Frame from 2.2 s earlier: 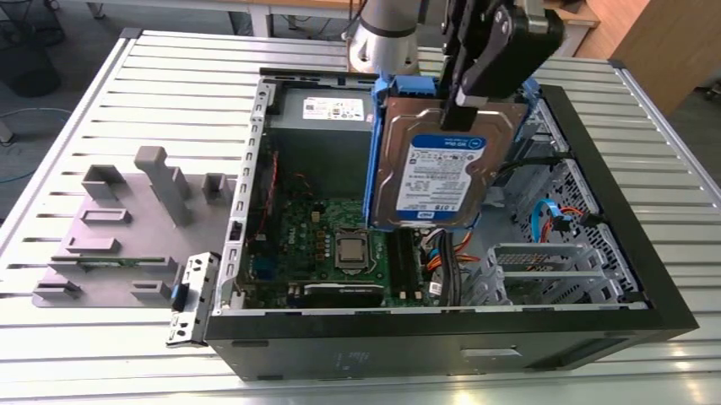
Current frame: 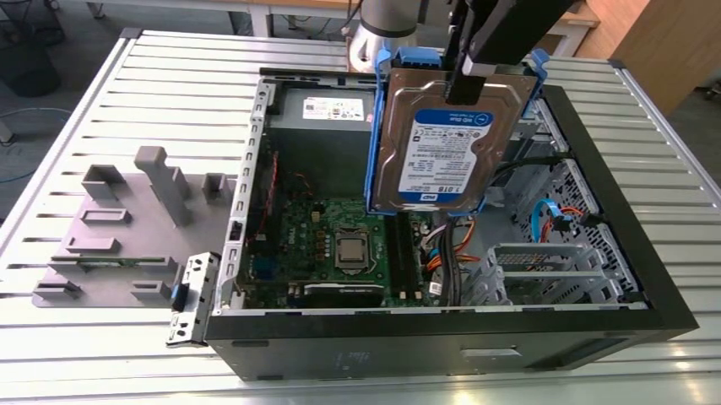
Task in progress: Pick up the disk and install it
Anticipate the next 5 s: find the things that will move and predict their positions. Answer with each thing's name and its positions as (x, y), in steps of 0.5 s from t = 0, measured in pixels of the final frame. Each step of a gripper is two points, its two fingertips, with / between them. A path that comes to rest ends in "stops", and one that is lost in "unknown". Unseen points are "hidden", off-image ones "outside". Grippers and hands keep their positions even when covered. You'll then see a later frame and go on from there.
hard disk in blue caddy: (446, 133) (446, 133) (446, 132) (444, 128) (443, 124) (442, 120) (440, 117) (440, 115) (442, 122) (444, 128) (445, 135)

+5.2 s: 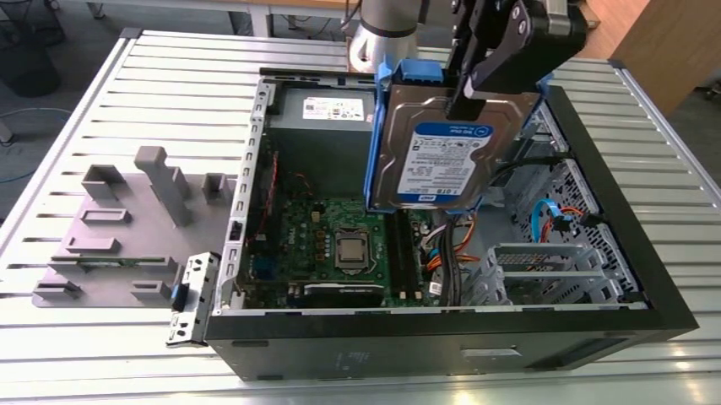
hard disk in blue caddy: (446, 137) (448, 144) (449, 151) (451, 160) (451, 163) (451, 166) (452, 170) (452, 176) (453, 181) (458, 185) (470, 185)
black robot gripper: (462, 117)/(458, 105) (464, 126)/(460, 113) (465, 134)/(461, 121) (466, 144)/(463, 130) (467, 148)/(464, 135) (468, 152)/(464, 138) (469, 158)/(465, 144) (471, 165)/(466, 150) (471, 171)/(467, 156) (476, 174)/(471, 159) (490, 175)/(485, 160)

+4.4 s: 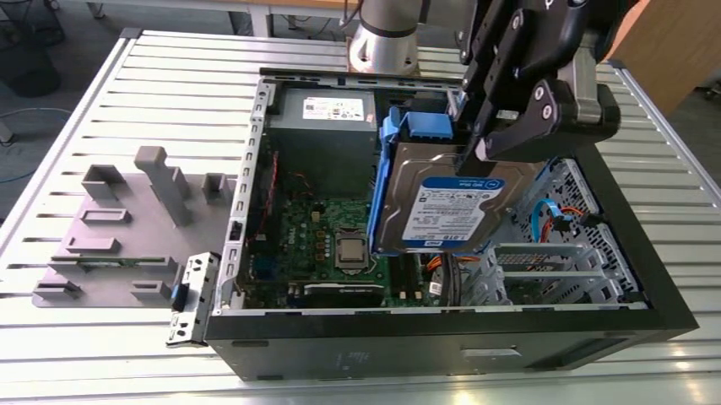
hard disk in blue caddy: (455, 185) (468, 185) (477, 186) (479, 186) (480, 186) (488, 186) (499, 186) (512, 186) (525, 186) (539, 187) (554, 187)
black robot gripper: (473, 173)/(469, 159) (487, 175)/(482, 160) (498, 175)/(492, 161) (500, 175)/(495, 161) (502, 176)/(496, 161) (510, 176)/(505, 162) (523, 177)/(517, 162) (538, 177)/(532, 163) (554, 177)/(546, 163) (569, 178)/(561, 163) (587, 179)/(578, 164)

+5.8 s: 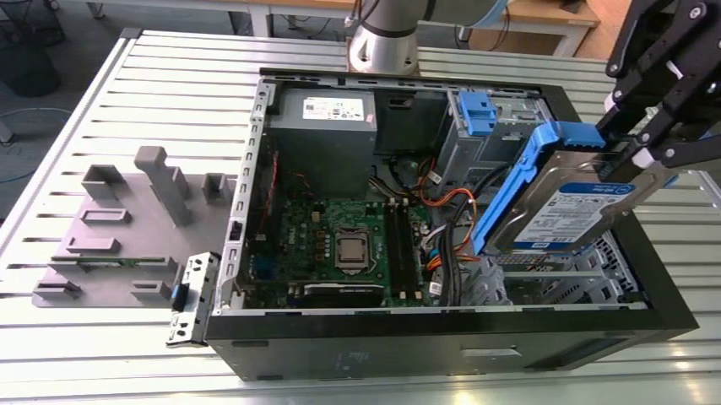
hard disk in blue caddy: (579, 188) (594, 190) (603, 192) (607, 194) (607, 195) (607, 195) (607, 195) (605, 197) stops
black robot gripper: (615, 180)/(606, 165) (632, 182)/(622, 167) (642, 185)/(632, 170) (648, 187)/(638, 172) (648, 188)/(638, 173) (648, 189)/(638, 174) (647, 190)/(637, 175) (646, 191)/(635, 177) (645, 193)/(635, 179) stops

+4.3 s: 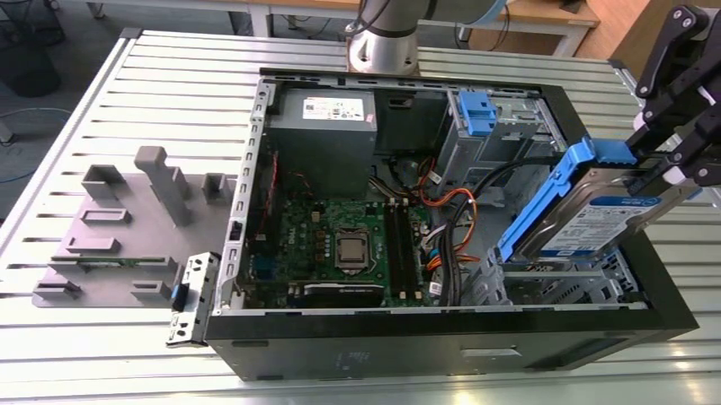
hard disk in blue caddy: (604, 199) (603, 201) (602, 202) (601, 204) (600, 205) (599, 207) (595, 210) (593, 213) (591, 214) (588, 217) (583, 223)
black robot gripper: (644, 195)/(634, 180) (643, 196)/(633, 181) (643, 197)/(632, 183) (641, 199)/(631, 185) (639, 201)/(629, 187) (638, 203)/(628, 189) (633, 207)/(623, 192) (629, 210)/(619, 195) (626, 213)/(616, 198) (623, 216)/(613, 202) (615, 224)/(606, 210)

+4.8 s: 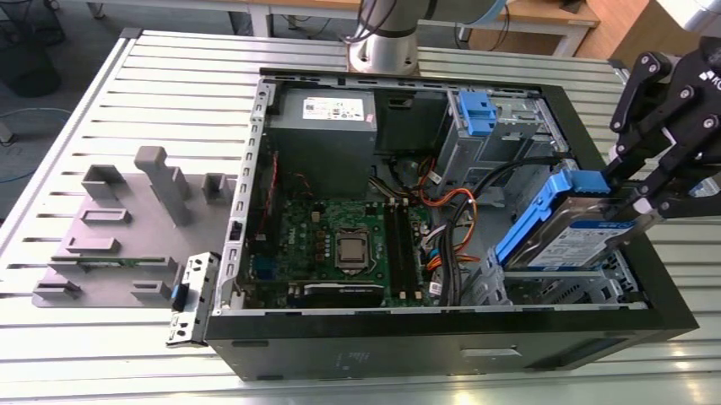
hard disk in blue caddy: (586, 220) (579, 228) (575, 233) (571, 237) (567, 242) (564, 246) (562, 247) (559, 249) (555, 252) (549, 258) (542, 265)
black robot gripper: (618, 220)/(609, 206) (610, 230)/(601, 216) (603, 238)/(594, 223) (597, 244)/(588, 230) (592, 249)/(583, 234) (587, 254)/(579, 238) (585, 258)/(575, 236) (586, 260)/(570, 231) (588, 262)/(563, 226) stops

